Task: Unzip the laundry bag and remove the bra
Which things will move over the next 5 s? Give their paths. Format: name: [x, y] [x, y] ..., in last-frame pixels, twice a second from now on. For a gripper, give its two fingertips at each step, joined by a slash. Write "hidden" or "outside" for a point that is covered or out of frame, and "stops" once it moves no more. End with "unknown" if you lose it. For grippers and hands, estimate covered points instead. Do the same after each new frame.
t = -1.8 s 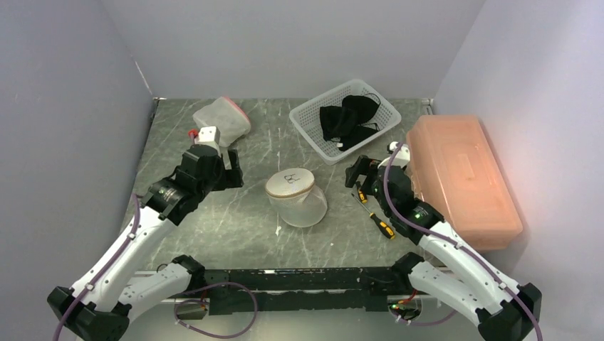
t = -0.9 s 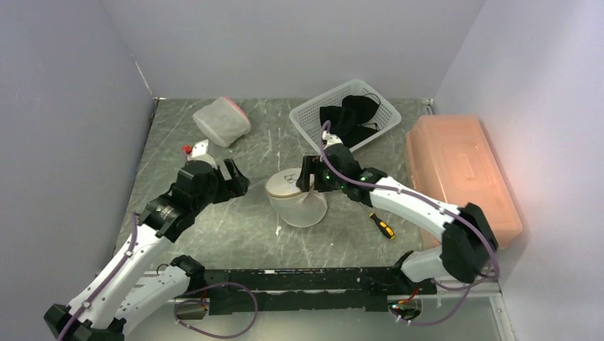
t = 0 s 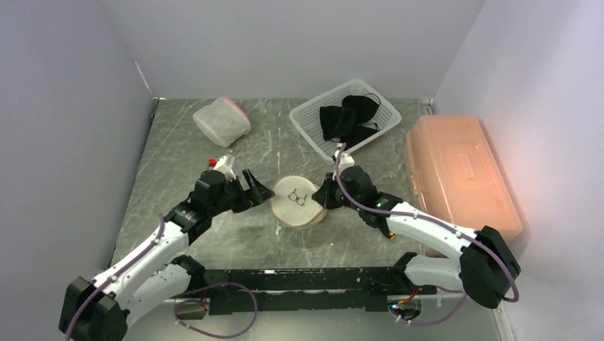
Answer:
white mesh laundry bag with beige zipper: [299, 202] [302, 199] [304, 198] [305, 198] [304, 202] [304, 210] [303, 217] [308, 211] [318, 192] stops
robot's left gripper: [256, 200]/[273, 193] [271, 202]/[283, 198] [281, 202]/[289, 199] [287, 204]/[287, 204] [289, 191]/[289, 191] [287, 207]/[287, 207] [286, 211]/[286, 211] [288, 203]/[288, 212] [263, 175]/[280, 182] [269, 194]/[281, 185] [286, 193]/[294, 183]
robot's right gripper: [314, 196]/[315, 196] [320, 192]/[321, 192] [320, 195]/[321, 196] [316, 195]/[325, 199] [333, 178]/[350, 177] [325, 199]/[336, 191] [318, 210]/[326, 203] [319, 208]/[319, 208] [329, 174]/[329, 174] [325, 172]/[325, 173] [329, 180]/[329, 181]

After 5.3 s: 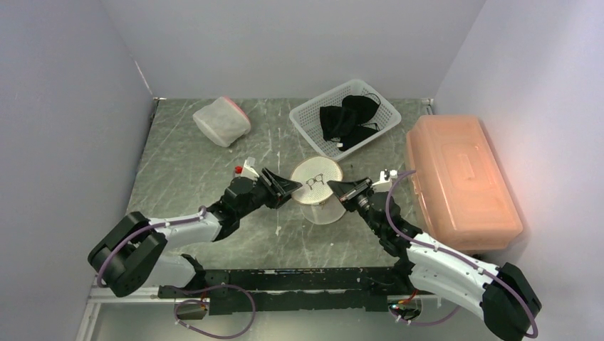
white mesh laundry bag with beige zipper: [319, 190] [318, 191] [293, 194] stops
robot's left gripper: [296, 192]/[301, 184] [299, 190]/[299, 190] [276, 182]/[276, 182] [272, 184]/[272, 184] [270, 186]/[270, 186] [269, 186]/[269, 186] [269, 185]/[269, 185] [269, 185]/[269, 185] [269, 185]/[269, 185] [271, 186]/[271, 186] [275, 186]/[275, 186]
robot's right gripper: [329, 182]/[330, 182] [328, 185]/[331, 187] [328, 191]/[346, 191] [312, 213]/[326, 206] [293, 204]/[304, 199] [293, 206]/[302, 202] [293, 207]/[298, 205] [293, 206]/[296, 204] [293, 205]/[294, 204] [298, 203]/[298, 203] [315, 205]/[316, 205]

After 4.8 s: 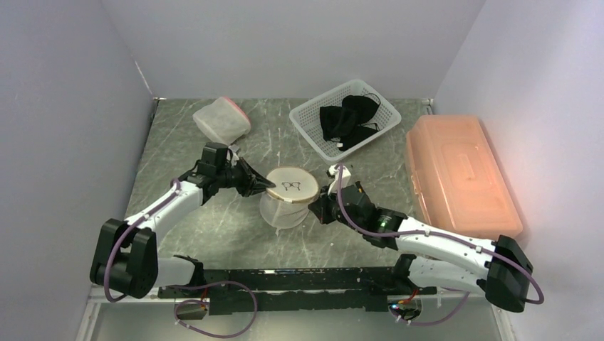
white mesh laundry bag with beige zipper: [289, 197] [292, 197] [291, 198] [289, 197] [290, 197] [290, 194] [290, 193] [291, 192] [297, 188] [296, 196] [295, 198]
robot's left gripper: [274, 186]/[274, 186] [276, 185]/[276, 185] [263, 195]/[277, 178] [256, 217]/[268, 201] [285, 210]/[295, 199] [291, 198]/[292, 198] [291, 195]/[291, 194] [291, 197]/[291, 196] [297, 185]/[300, 184] [280, 194]/[298, 187] [273, 211]/[289, 197]
robot's right gripper: [311, 205]/[311, 204] [319, 205]/[320, 205] [317, 209]/[318, 208] [312, 208]/[312, 208] [309, 208]/[310, 208] [310, 209]/[310, 208] [314, 205]/[315, 205] [319, 202]/[320, 202] [322, 203]/[323, 203] [320, 213]/[321, 213] [316, 212]/[317, 212]

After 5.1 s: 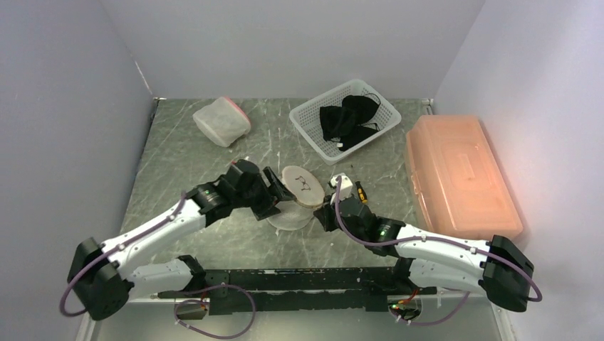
robot's left gripper: [280, 210]/[295, 197] [299, 200]/[304, 196] [303, 195]/[304, 195] [299, 193]/[299, 193] [296, 196]/[296, 196] [308, 176]/[310, 176] [283, 194]/[302, 192] [278, 198]/[295, 186] [290, 205]/[303, 193] [297, 198]/[297, 198] [298, 198]/[298, 198]
robot's right gripper: [315, 212]/[316, 211] [314, 212]/[315, 212] [319, 208]/[319, 208] [322, 205]/[323, 205] [326, 203]/[327, 203] [327, 203]/[327, 203] [319, 209]/[319, 208] [315, 209]/[316, 209] [310, 212]/[311, 212] [310, 213]/[310, 212] [316, 208]/[317, 207]

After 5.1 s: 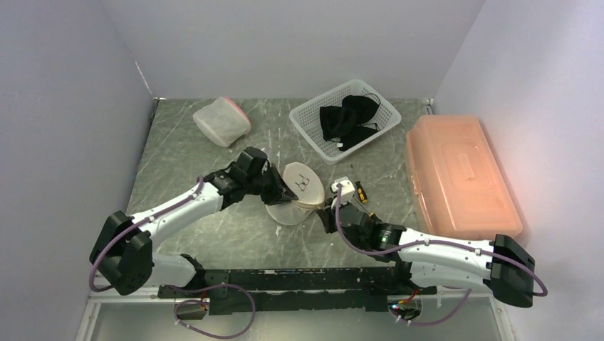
white mesh laundry bag with beige zipper: [294, 193] [293, 191] [296, 184] [311, 187] [310, 187] [310, 187] [310, 187] [305, 183] [299, 181] [296, 188] [294, 198]
robot's left gripper: [296, 198]/[296, 198] [287, 195]/[287, 195] [297, 175]/[298, 175] [277, 194]/[297, 190] [283, 198]/[299, 186] [300, 197]/[307, 191] [304, 192]/[304, 192] [294, 185]/[294, 185] [291, 180]/[291, 180] [267, 191]/[287, 184] [277, 213]/[298, 200]
robot's right gripper: [319, 209]/[320, 209] [323, 204]/[323, 204] [324, 202]/[325, 202] [321, 211]/[321, 210] [318, 211]/[319, 211] [316, 209]/[317, 209] [320, 208]/[320, 208] [331, 202]/[332, 202] [331, 201]/[332, 201] [328, 207]/[328, 207] [324, 207]/[324, 207]

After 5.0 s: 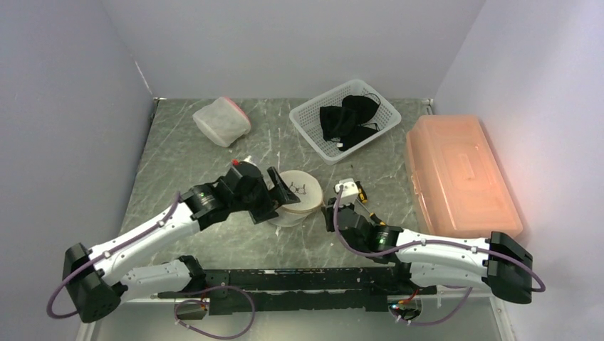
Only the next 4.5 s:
white mesh laundry bag with beige zipper: [293, 198] [298, 195] [305, 191] [307, 188] [306, 186] [308, 188] stops
robot's left gripper: [278, 214]/[298, 200] [294, 211]/[309, 200] [298, 200]/[298, 200] [288, 191]/[288, 191] [283, 192]/[283, 192] [278, 183]/[296, 180] [267, 204]/[287, 195] [291, 204]/[312, 192] [298, 195]/[304, 191] [299, 192]/[299, 192]
robot's right gripper: [324, 207]/[324, 207] [318, 210]/[318, 210] [315, 211]/[316, 210] [323, 209]/[324, 209] [330, 205]/[331, 204] [330, 207]/[331, 206] [327, 208]/[327, 208] [315, 205]/[316, 205] stops

